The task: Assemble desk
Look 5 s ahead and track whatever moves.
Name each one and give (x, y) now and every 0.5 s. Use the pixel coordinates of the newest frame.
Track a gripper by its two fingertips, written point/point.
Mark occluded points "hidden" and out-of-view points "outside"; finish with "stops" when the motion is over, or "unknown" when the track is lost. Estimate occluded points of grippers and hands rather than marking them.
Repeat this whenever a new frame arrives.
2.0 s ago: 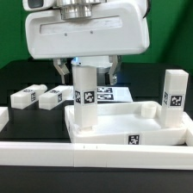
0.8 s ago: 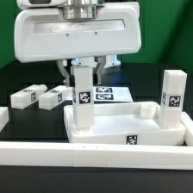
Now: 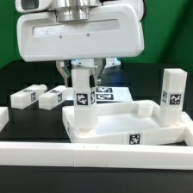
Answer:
white desk top: (121, 124) (118, 122) (116, 120) stops
white desk leg: (84, 100) (93, 100) (101, 101) (104, 101) (104, 101) (102, 101) (100, 102) (100, 102) (104, 103) (109, 103) (109, 103)
white desk leg: (173, 98) (169, 94) (165, 90) (165, 90) (165, 90) (165, 90) (165, 90) (165, 90) (165, 89) stops
gripper: (74, 87)/(91, 87) (85, 87)/(96, 89) (85, 86)/(105, 90) (81, 87)/(117, 87) (79, 90)/(119, 88) (86, 90)/(112, 88) (90, 90)/(108, 89) (90, 90)/(107, 90) (99, 90)/(111, 92) (101, 89)/(119, 93) (94, 89)/(129, 91)

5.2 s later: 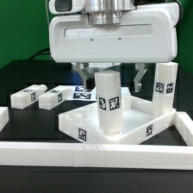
white desk top: (117, 119) (117, 119) (117, 119) (116, 119) (117, 119) (119, 119) (121, 119) stops
white desk leg: (109, 103) (109, 103) (109, 103) (110, 104) (113, 104) (119, 104) (124, 104) (125, 104) stops
gripper: (92, 89)/(130, 90) (90, 91)/(129, 89) (94, 92)/(123, 89) (100, 92)/(117, 90) (101, 91)/(119, 92) (112, 91)/(126, 93) (120, 90)/(132, 94) (111, 90)/(142, 95) (108, 92)/(147, 92) (106, 93)/(145, 90) (113, 93)/(135, 90)

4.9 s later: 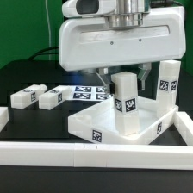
white desk top: (122, 119) (122, 119) (123, 119) (125, 119) (126, 120) stops
white desk leg: (125, 104) (125, 104) (125, 104) (131, 105) (137, 105) (139, 106) (139, 106) (139, 106) (139, 106) (138, 105) (137, 105)
gripper: (113, 93)/(135, 90) (116, 93)/(133, 91) (116, 92)/(133, 92) (125, 91)/(138, 93) (132, 90)/(141, 94) (124, 88)/(151, 94) (122, 90)/(160, 91) (119, 94)/(158, 90) (124, 94)/(153, 91) (130, 93)/(147, 92) (131, 92)/(148, 93)

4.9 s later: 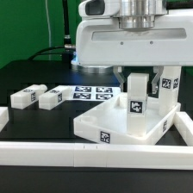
gripper: (130, 92)/(147, 93) (133, 91)/(148, 93) (131, 90)/(144, 94) (127, 85)/(154, 91) (129, 75)/(159, 79) (130, 76)/(160, 80) (117, 84)/(145, 87) (106, 90)/(133, 94) (89, 104)/(115, 110) (86, 108)/(107, 113) (94, 111)/(96, 112)

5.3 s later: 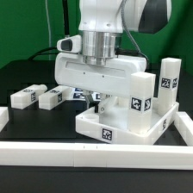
white desk top: (127, 118) (127, 118) (127, 116) (129, 114) (128, 113) (125, 112) (119, 111) (109, 110) (108, 112) (110, 114) (117, 119)
white desk leg: (141, 103) (142, 103) (151, 100) (161, 96) (166, 93) (168, 90) (166, 87) (154, 84) (148, 82) (143, 83) (149, 86)
white desk leg: (169, 85) (169, 84) (161, 81) (151, 79) (138, 77) (124, 75) (102, 75) (82, 77) (76, 79) (67, 83) (74, 86)
gripper: (94, 111)/(96, 112) (94, 111)/(96, 112) (93, 111)/(96, 112) (95, 112)/(98, 112) (99, 115)/(101, 115) (97, 114)/(99, 114) (100, 115)/(103, 115) (102, 115)/(104, 114) (121, 118)/(121, 117) (126, 119)/(125, 118) (133, 126)/(132, 125)

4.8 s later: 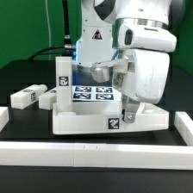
white desk top: (109, 116) (127, 123) (129, 127) (126, 129) (126, 130) stops
white desk leg: (141, 83) (160, 90) hidden hidden hidden hidden (162, 95) stops
white desk leg: (64, 85) (89, 87) (86, 90) (81, 93) stops
gripper: (129, 121)/(128, 121) (142, 133)/(142, 132) (148, 137)/(147, 136) (145, 142)/(144, 140) (143, 126)/(137, 118) (118, 96)/(117, 90) (110, 95)/(113, 90) (96, 91)/(117, 90) (75, 81)/(108, 81) (48, 78)/(87, 80) (17, 77)/(54, 77)

